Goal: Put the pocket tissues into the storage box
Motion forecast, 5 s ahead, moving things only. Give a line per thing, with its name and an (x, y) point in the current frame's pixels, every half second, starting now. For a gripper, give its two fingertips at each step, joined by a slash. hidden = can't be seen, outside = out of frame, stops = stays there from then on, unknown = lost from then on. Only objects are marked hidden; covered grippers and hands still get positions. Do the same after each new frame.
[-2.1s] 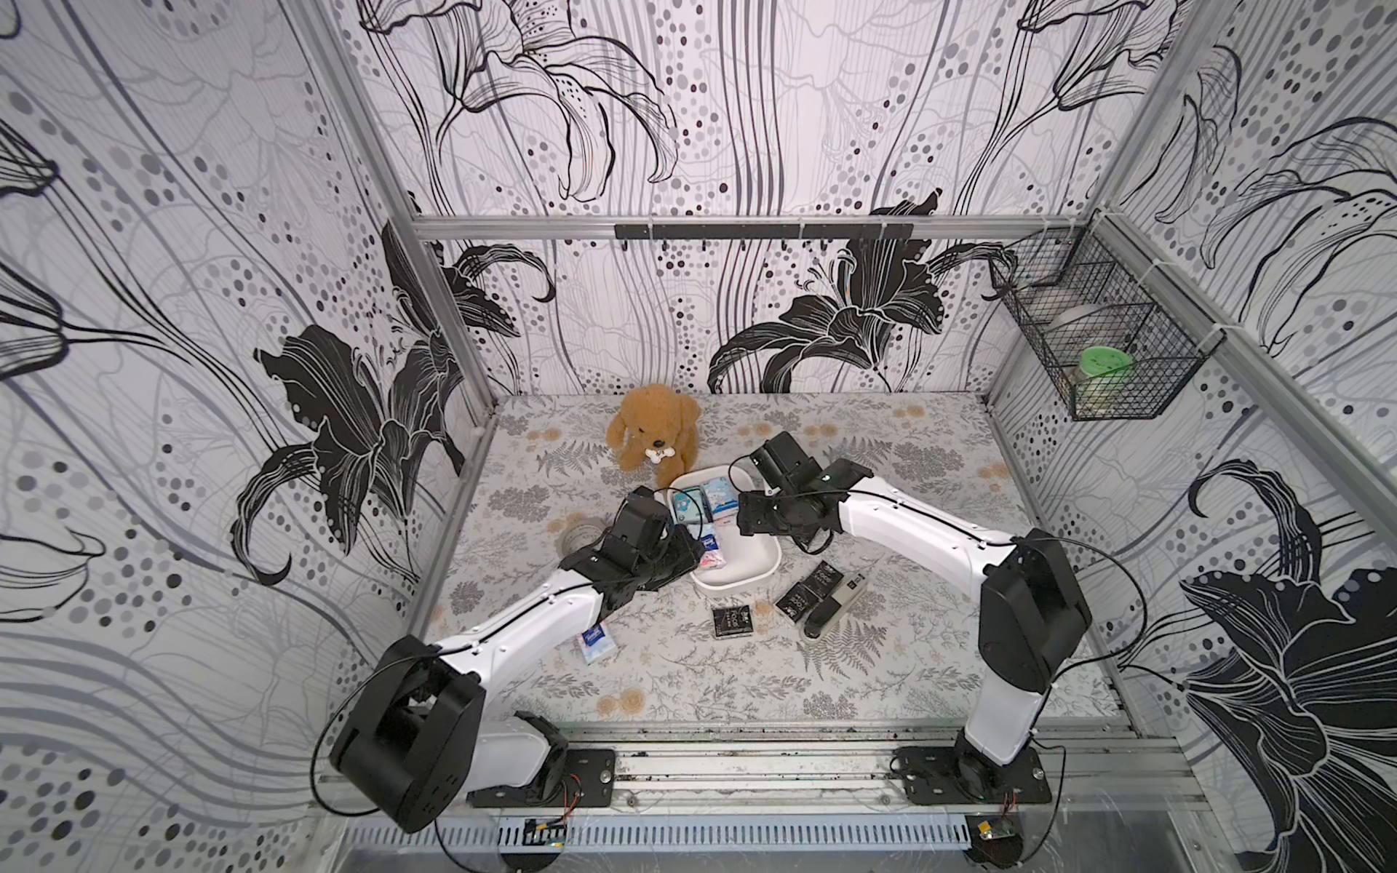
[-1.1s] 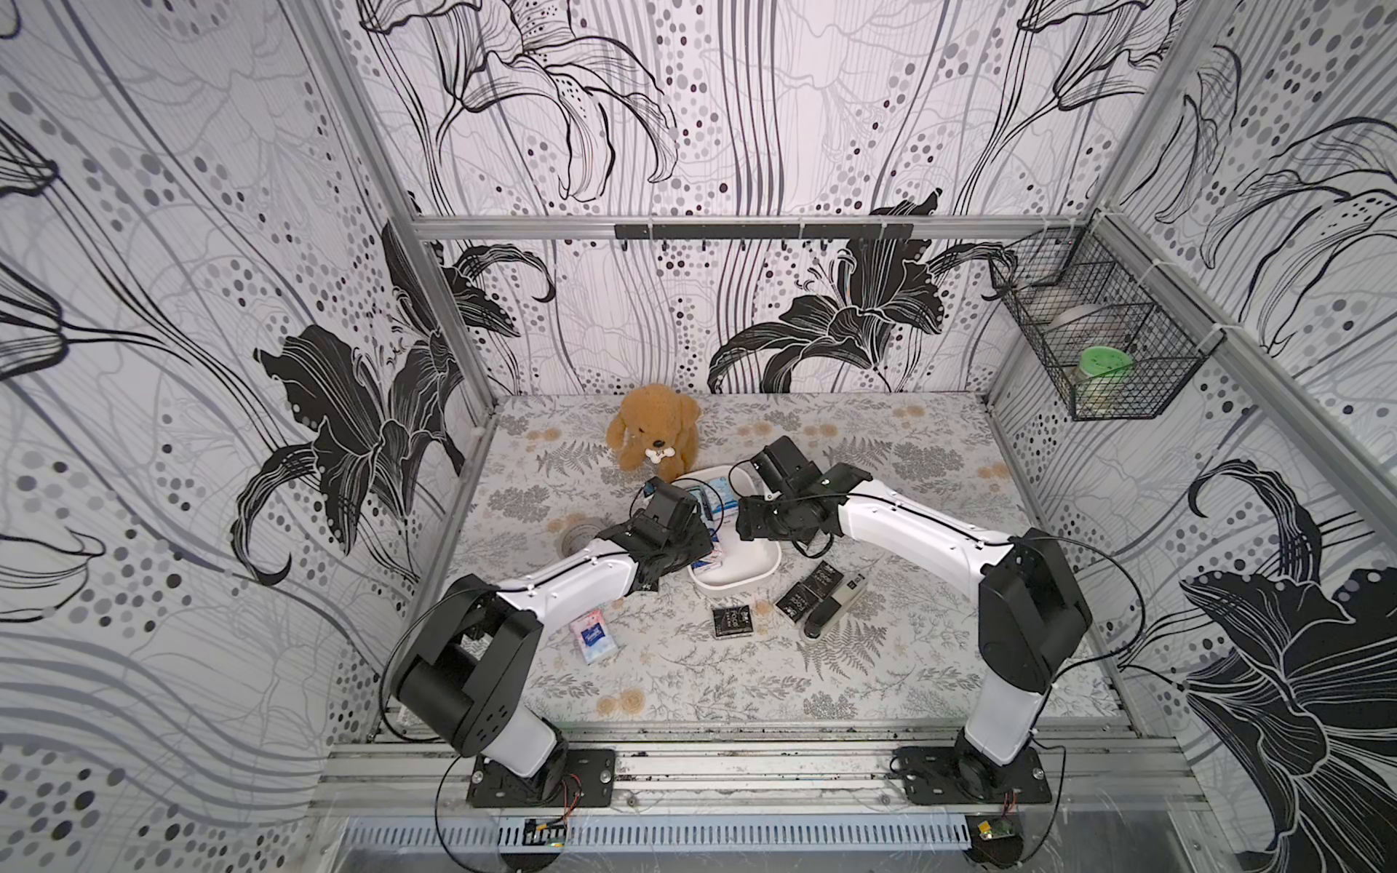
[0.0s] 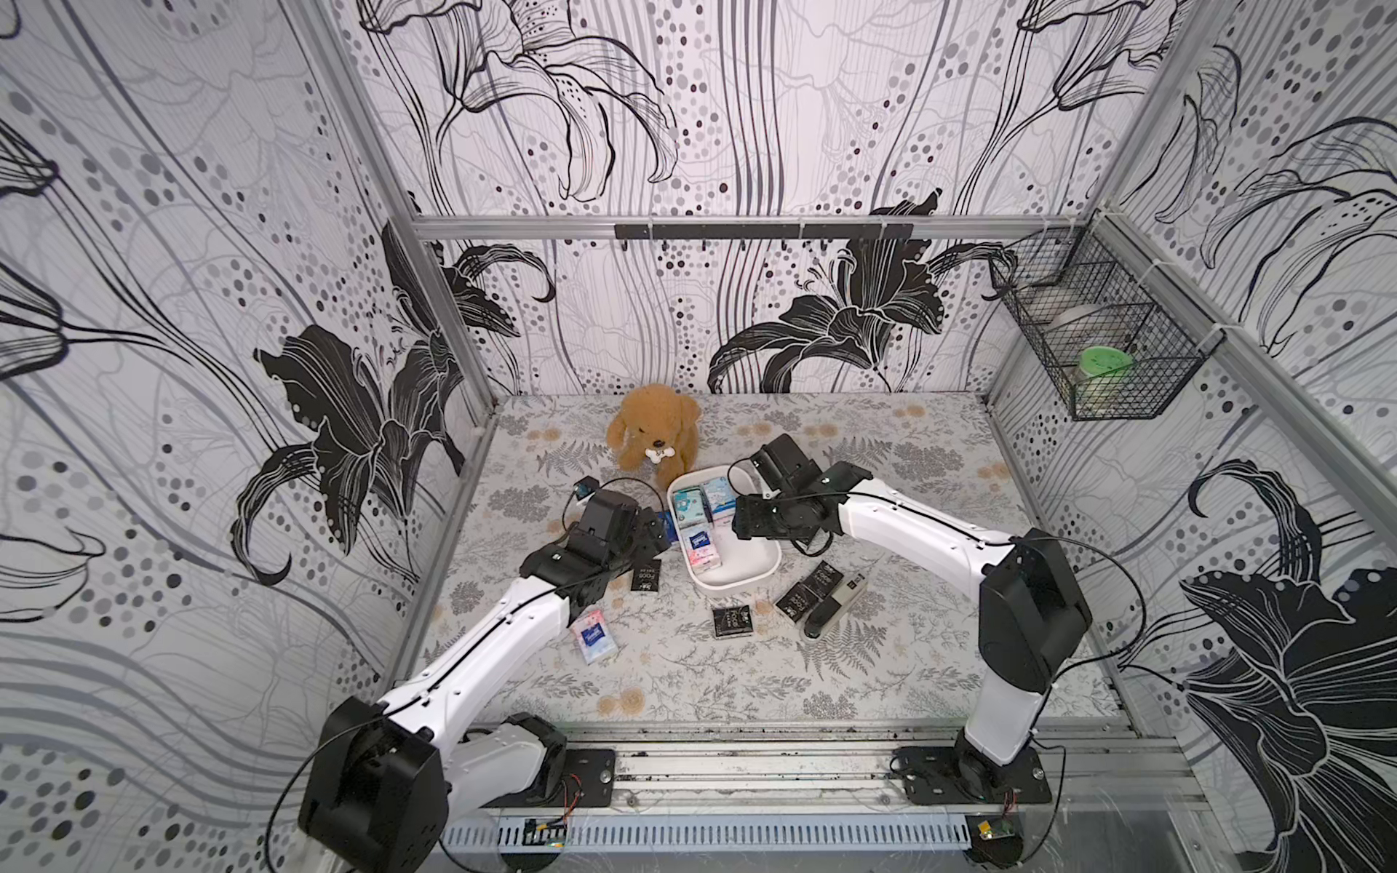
pink tissue pack with blue logo: (591, 635) (591, 635) (591, 635) hidden hidden hidden hidden hidden hidden (740, 547) (740, 546)
robot's left gripper: (620, 551)/(661, 527) (581, 612)/(631, 585) (568, 642)/(620, 613) (575, 645)/(618, 621) (588, 636)/(611, 622) (599, 612)/(623, 596) (645, 571)/(669, 556) (707, 543)/(732, 530) (728, 541)/(755, 531) (717, 541)/(748, 532) (709, 515)/(745, 502)
robot's right gripper: (733, 524)/(769, 524) (732, 524)/(771, 524) (732, 524)/(771, 524) (732, 524)/(771, 524) (732, 524)/(771, 524) (738, 529)/(777, 529) (755, 525)/(795, 528) (769, 522)/(808, 529) (783, 522)/(823, 529) (790, 523)/(829, 531) (773, 525)/(805, 530)

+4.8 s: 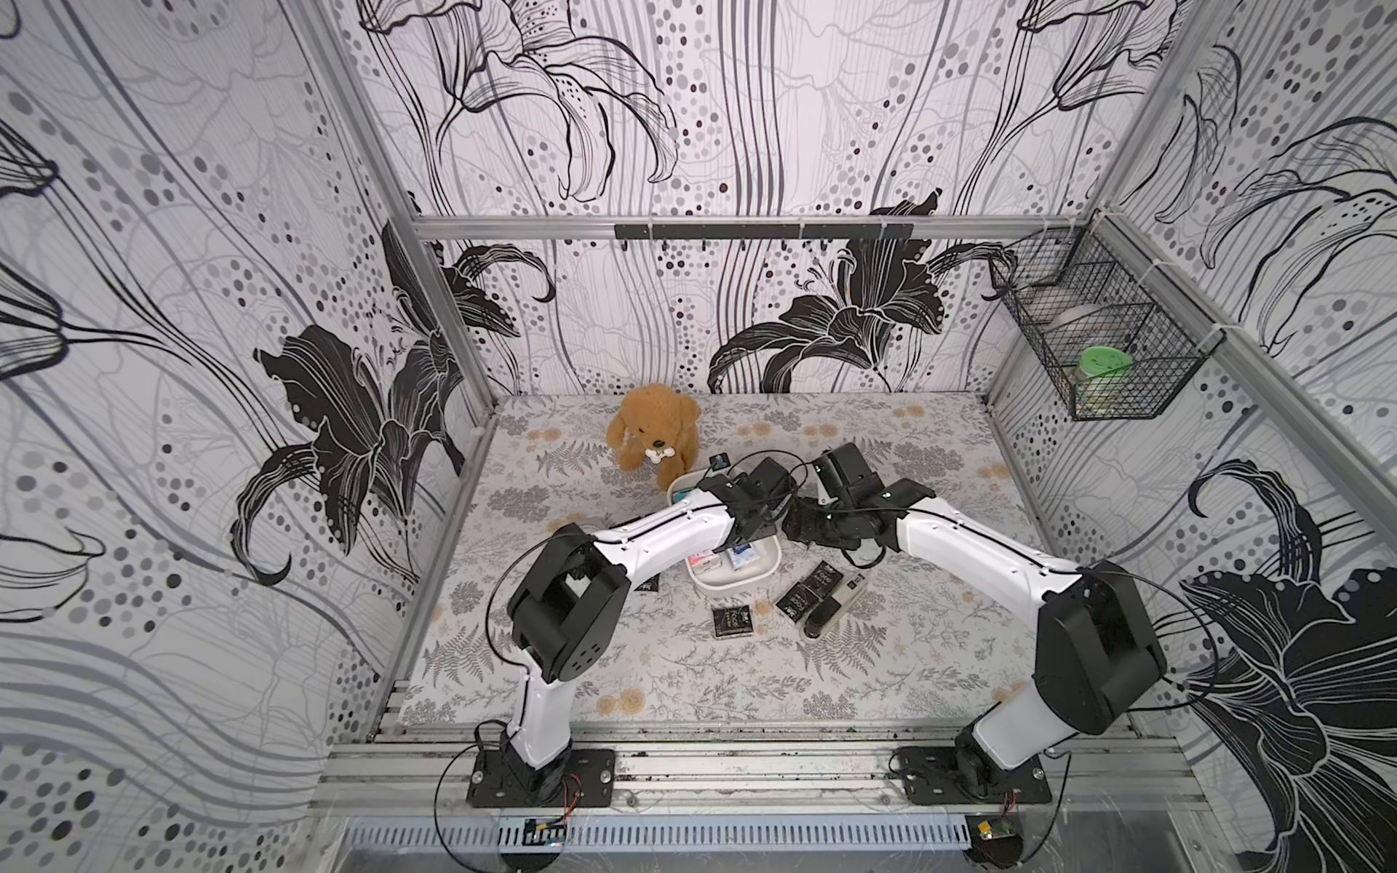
robot's left gripper: (717, 530)/(751, 519) (663, 516)/(701, 501) (617, 534)/(654, 515) (626, 542)/(662, 525) (639, 544)/(674, 529) (651, 530)/(685, 517) (638, 531)/(673, 517) (642, 531)/(676, 520) (644, 534)/(674, 525) (646, 536)/(674, 527) (650, 519)/(671, 513)
robot's right gripper: (783, 525)/(818, 530) (760, 524)/(784, 527) (767, 526)/(777, 527) (785, 542)/(794, 543) (780, 545)/(793, 549) (779, 530)/(811, 540) (791, 524)/(827, 533) stops

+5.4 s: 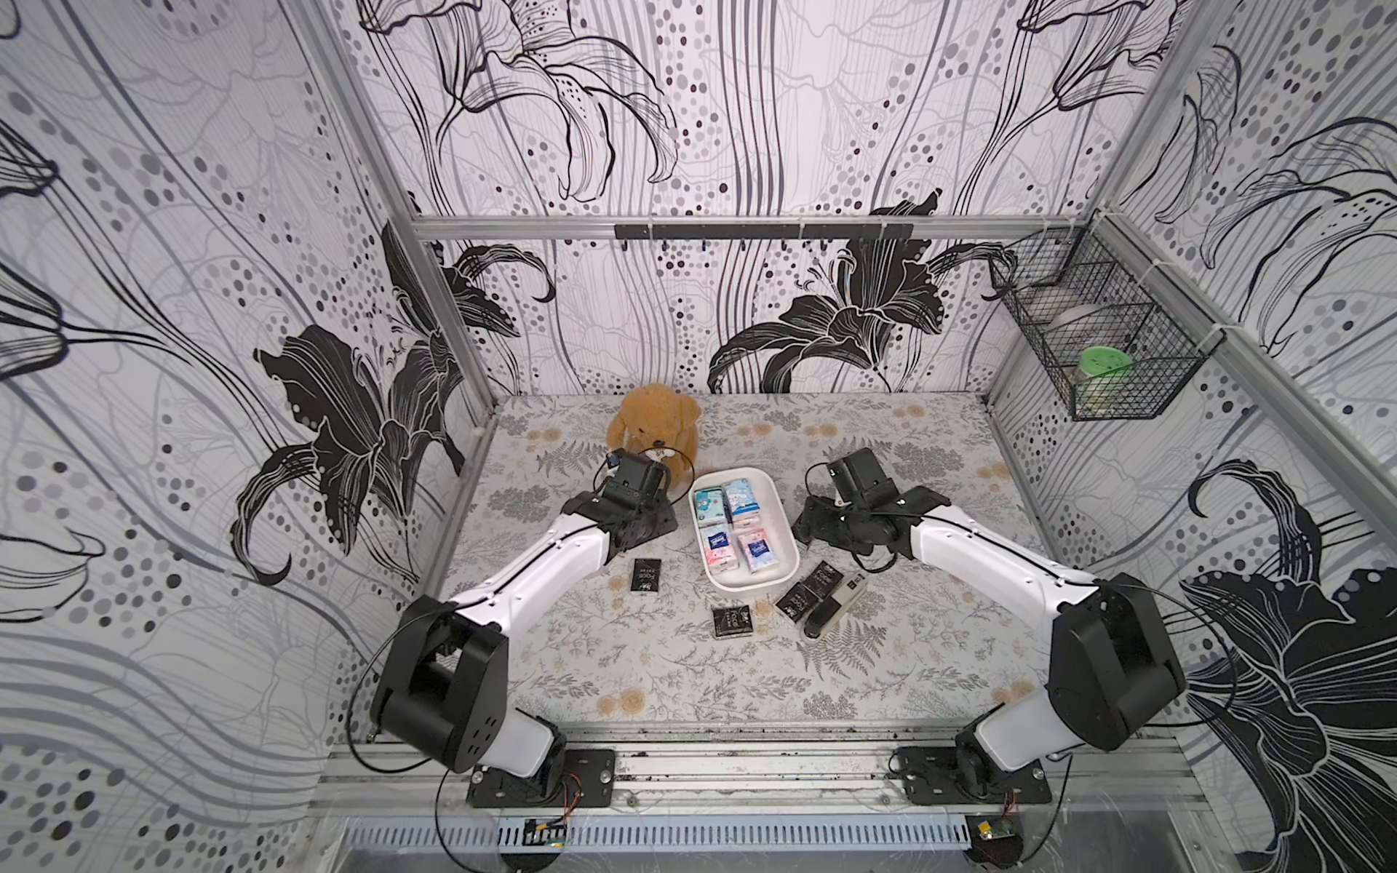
black tissue pack: (806, 526) (806, 526) (806, 526) (806, 526) (806, 526) (806, 526) (806, 526) (806, 526) (805, 521) (814, 506) (786, 478)
robot's left gripper: (642, 523)/(665, 514) (701, 546)/(724, 537) (752, 551)/(776, 545) (745, 553)/(769, 547) (739, 541)/(775, 530) (689, 513)/(724, 495) (640, 544)/(673, 525) stops
robot's right gripper: (799, 522)/(835, 532) (801, 527)/(837, 537) (807, 528)/(844, 539) (811, 531)/(848, 543) (812, 530)/(848, 542) (803, 526)/(837, 538) (803, 522)/(828, 534) (801, 521)/(815, 528) (804, 518)/(809, 521) (822, 499)/(825, 500) (792, 468)/(795, 469)

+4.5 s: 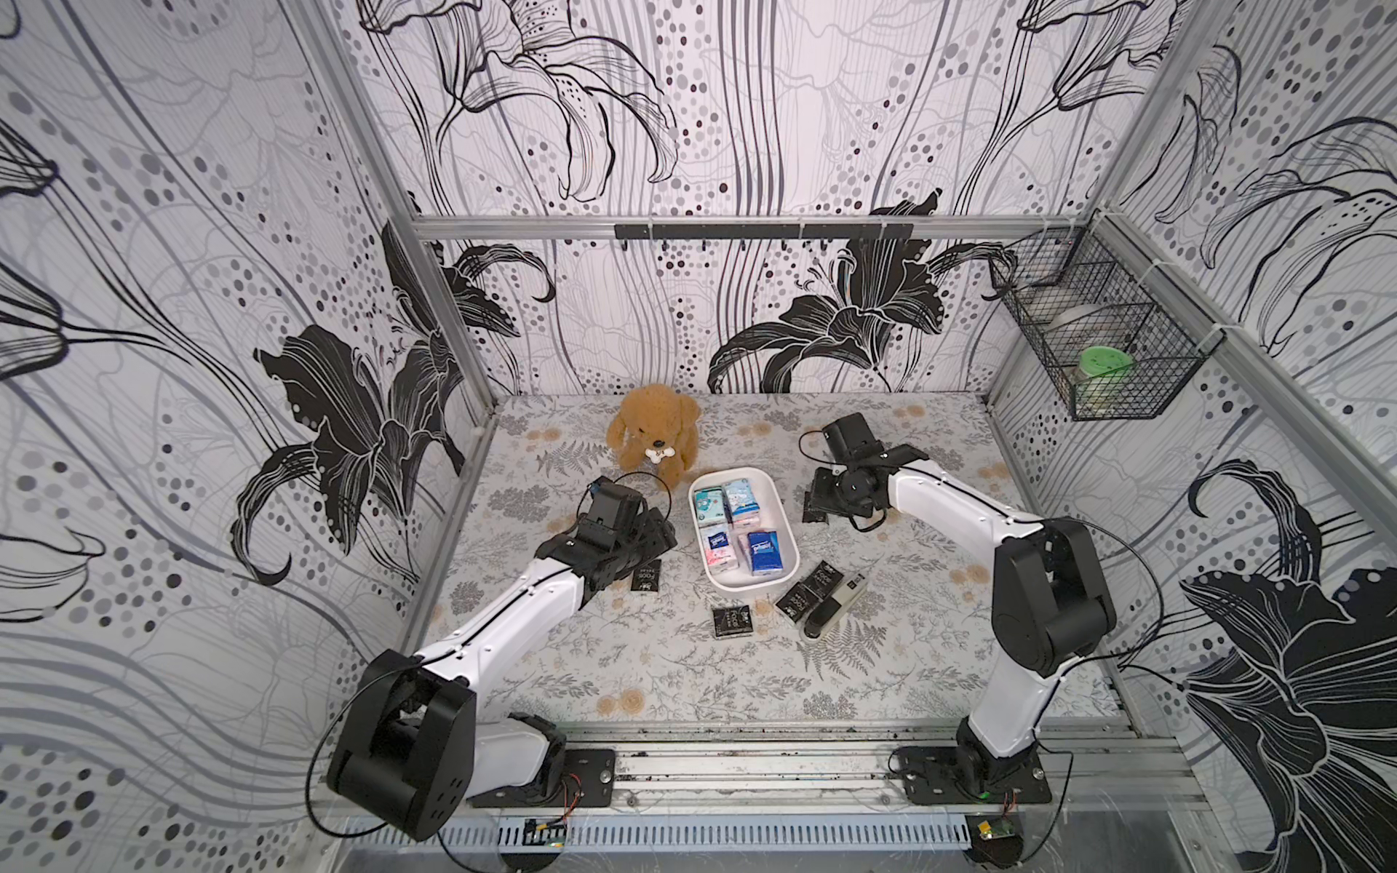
black tissue pack: (814, 506) (786, 478) (777, 491) (769, 497) stops
robot's left gripper: (639, 548)/(670, 528) (637, 551)/(668, 530) (635, 553)/(666, 533) (635, 555)/(665, 534) (633, 553)/(664, 532) (614, 550)/(649, 528) (617, 503)/(653, 491) (608, 510)/(644, 500) (611, 536)/(647, 523) (608, 544)/(642, 530) (612, 540)/(634, 532)
robot's right gripper: (822, 499)/(825, 500) (792, 468)/(795, 469) (780, 480)/(783, 480) (774, 479)/(780, 479) (759, 479)/(782, 478) (778, 501)/(806, 502) (791, 516)/(820, 519) (796, 516)/(827, 519) stops

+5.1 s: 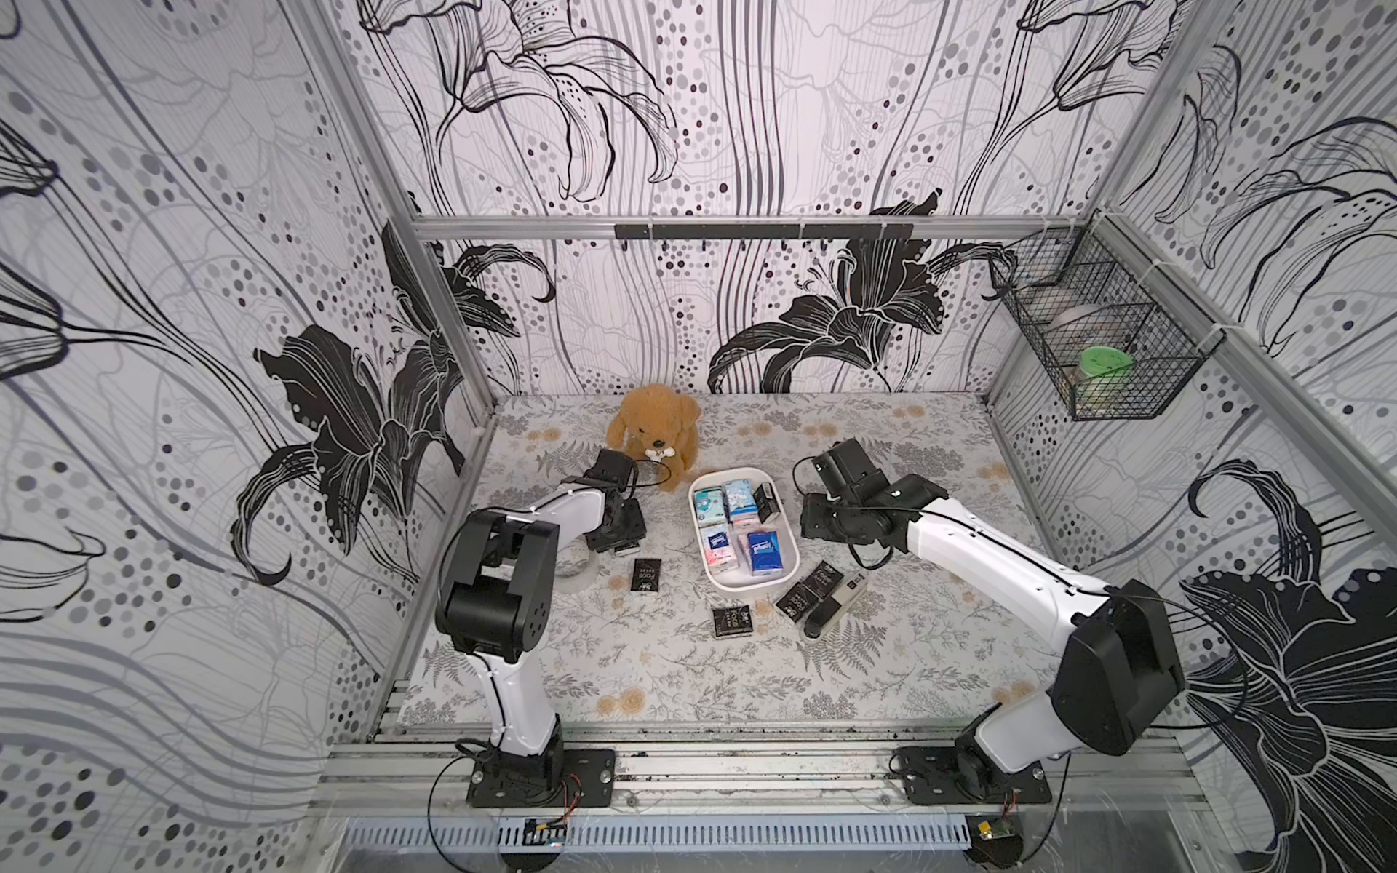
black tissue pack: (626, 528) hidden hidden hidden hidden hidden (779, 546) hidden hidden (779, 546) hidden
robot's left gripper: (612, 540)/(634, 532) (637, 538)/(659, 528) (720, 535)/(740, 522) (780, 541)/(798, 528) (784, 543)/(802, 530) (770, 538)/(797, 520) (736, 503)/(765, 482) (669, 492)/(696, 468) (641, 517)/(668, 491) (633, 523)/(660, 497) (632, 529)/(659, 502)
robot's right gripper: (802, 518)/(832, 522) (802, 518)/(832, 522) (802, 517)/(832, 521) (822, 523)/(852, 529) (827, 526)/(858, 532) (827, 525)/(858, 531) (813, 528)/(843, 534) (757, 547)/(785, 548) (727, 561)/(755, 562) (719, 538)/(748, 539) (734, 547)/(764, 548)

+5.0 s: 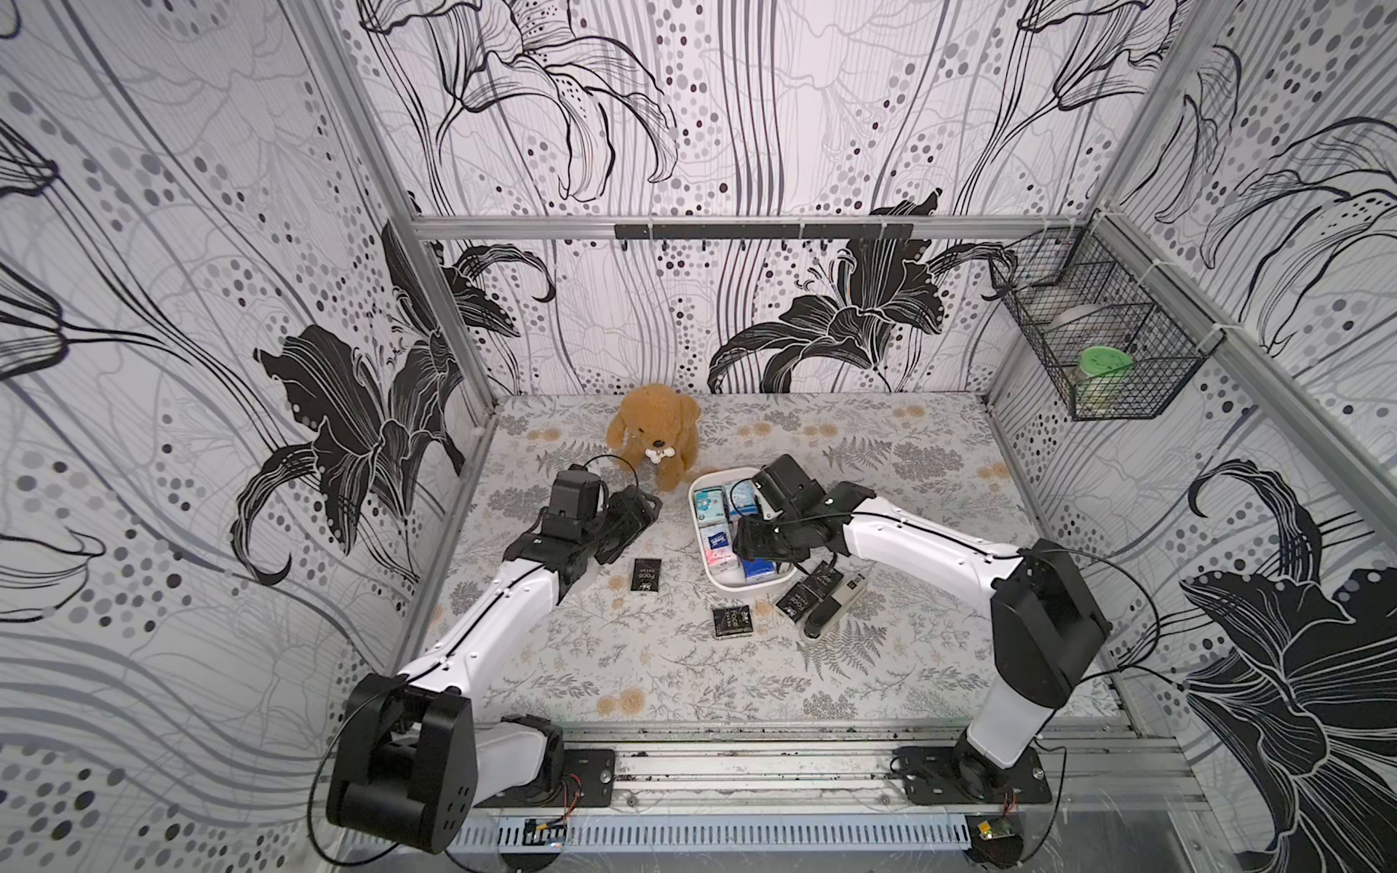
black-handled tool: (832, 607) (832, 607) (832, 607) (832, 607) (832, 607) (849, 617) (863, 624) stops
robot's left gripper: (632, 529)/(659, 502) (632, 533)/(658, 506) (631, 534)/(658, 507) (630, 532)/(657, 505) (630, 532)/(657, 506) (631, 533)/(657, 506) (632, 533)/(658, 506) (631, 534)/(658, 508) (630, 536)/(656, 510) (629, 552)/(653, 523) (624, 558)/(647, 529)
robot's right gripper: (734, 547)/(764, 548) (733, 574)/(765, 575) (722, 564)/(754, 564) (729, 556)/(761, 555) (767, 594)/(800, 596) (790, 626)/(825, 630) (813, 592)/(847, 604) (801, 578)/(836, 590) (809, 575)/(833, 582) (810, 541)/(834, 545) (737, 550)/(761, 549)

